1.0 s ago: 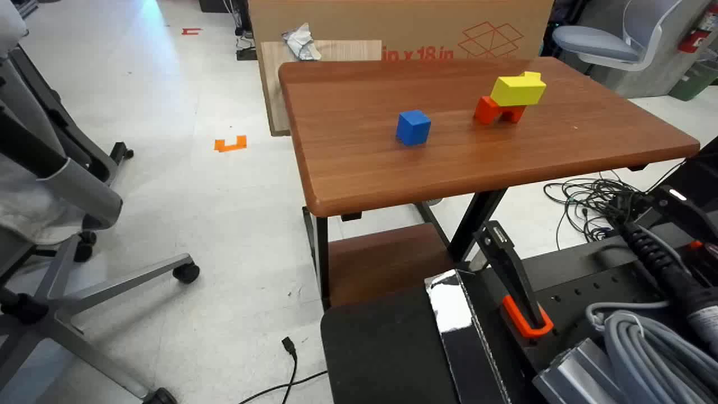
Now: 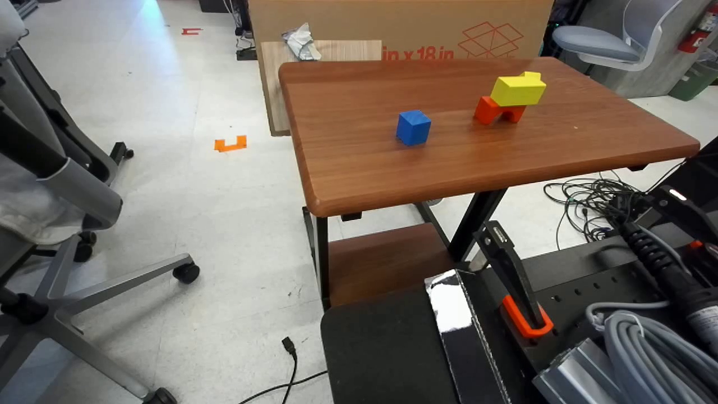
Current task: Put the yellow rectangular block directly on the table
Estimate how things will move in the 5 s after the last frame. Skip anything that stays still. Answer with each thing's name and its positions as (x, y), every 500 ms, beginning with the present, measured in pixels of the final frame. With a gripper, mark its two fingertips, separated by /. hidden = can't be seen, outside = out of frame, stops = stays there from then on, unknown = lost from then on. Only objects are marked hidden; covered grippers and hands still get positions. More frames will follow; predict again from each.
black robot gripper: outside outside outside outside outside (547, 19)/(622, 30) (531, 48)/(596, 56) (515, 61)/(573, 66) (499, 68)/(555, 70) (496, 75)/(550, 73) (496, 84)/(546, 81)

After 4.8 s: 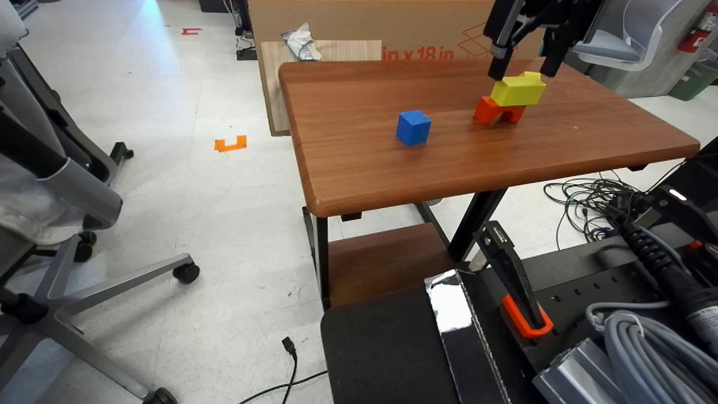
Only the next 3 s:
yellow rectangular block: (517, 91) (517, 91) (510, 75) (488, 50) (438, 42) (399, 64) (388, 76)
black robot gripper: (495, 79)/(547, 75) (498, 93)/(543, 89) (492, 82)/(534, 78) (469, 57)/(511, 54) (417, 48)/(462, 47) (379, 70)/(421, 68) (369, 83)/(409, 81)

